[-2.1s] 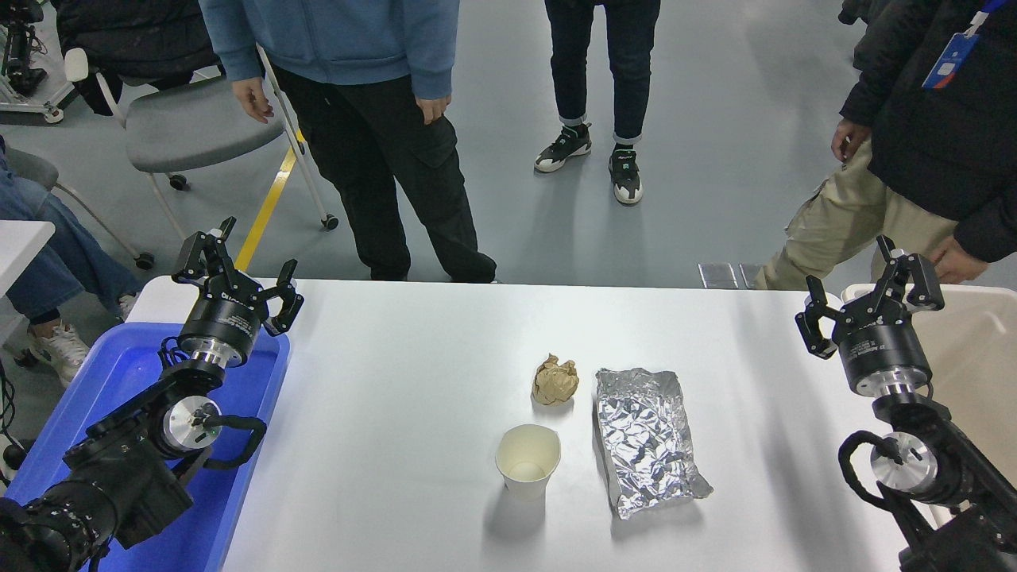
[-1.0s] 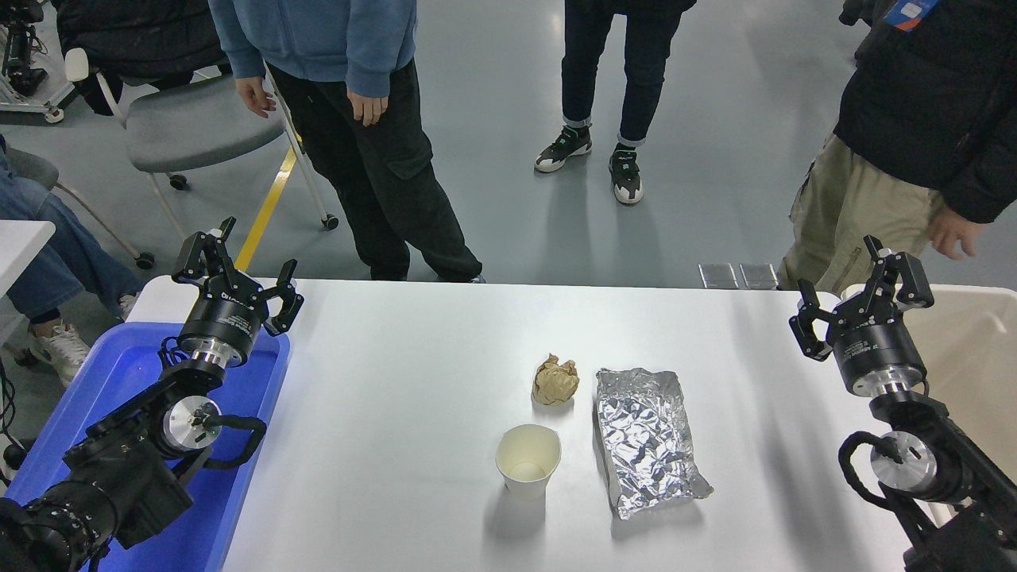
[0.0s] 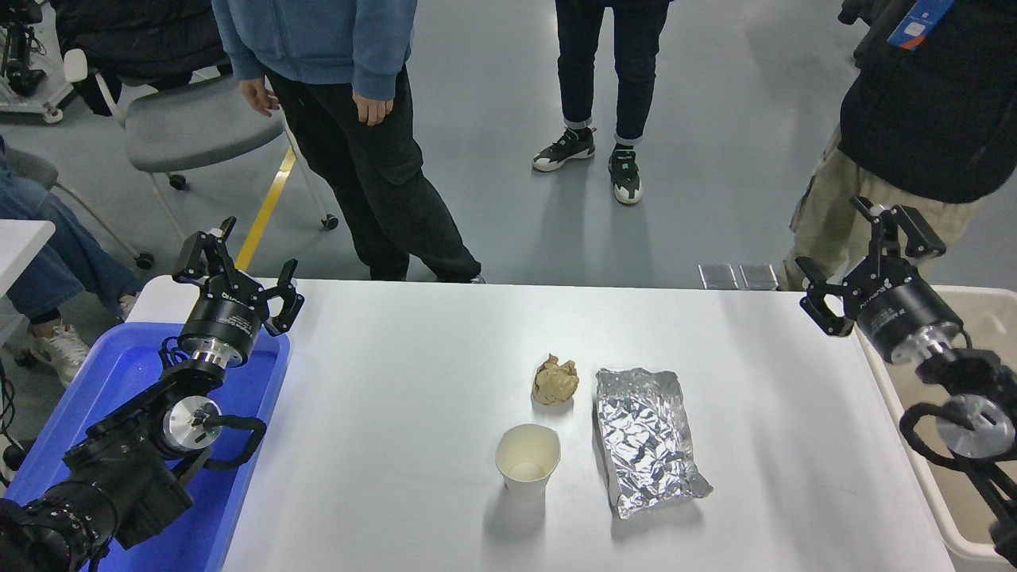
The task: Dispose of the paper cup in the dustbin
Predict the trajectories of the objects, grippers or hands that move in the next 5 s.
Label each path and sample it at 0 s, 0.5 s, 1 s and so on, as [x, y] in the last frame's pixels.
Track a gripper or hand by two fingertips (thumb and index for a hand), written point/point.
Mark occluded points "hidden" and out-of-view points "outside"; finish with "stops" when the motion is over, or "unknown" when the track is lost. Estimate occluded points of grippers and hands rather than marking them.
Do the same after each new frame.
white paper cup: [528, 461] [528, 461] [528, 461] [528, 461] [528, 461] [528, 461] [528, 461] [524, 451] [516, 407] [513, 342] [555, 283]
right hand of bystander in blue: [358, 111]/[362, 124] [362, 111]/[368, 124] [361, 109]/[367, 122] [363, 107]/[370, 120] [378, 100]/[383, 115] [378, 101]/[382, 117] [376, 104]/[381, 120] [378, 104]/[383, 120] [380, 103]/[385, 119] stops
robot's right gripper: [858, 189]/[805, 245] [777, 184]/[764, 241] [623, 261]/[654, 286] [532, 374]/[577, 359] [526, 437]/[569, 404] [524, 467]/[564, 428] [529, 450]/[535, 444] [537, 446]/[537, 446] [527, 403]/[527, 403] [516, 323]/[516, 323] [545, 278]/[545, 278]

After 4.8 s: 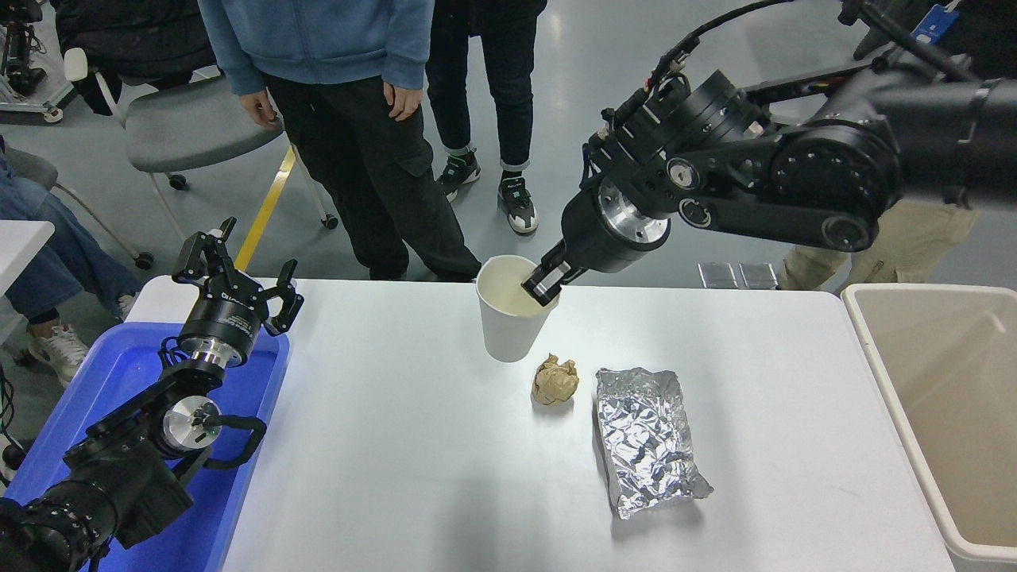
white paper cup: [515, 307] [623, 244] [761, 201] [896, 197] [980, 255] hidden [1015, 386] [973, 428] hidden hidden hidden
robot's right gripper: [526, 291]/[526, 291] [622, 236]/[622, 236] [777, 195]/[777, 195] [918, 199]/[918, 199] outside outside outside outside outside outside [1015, 274]/[997, 334]

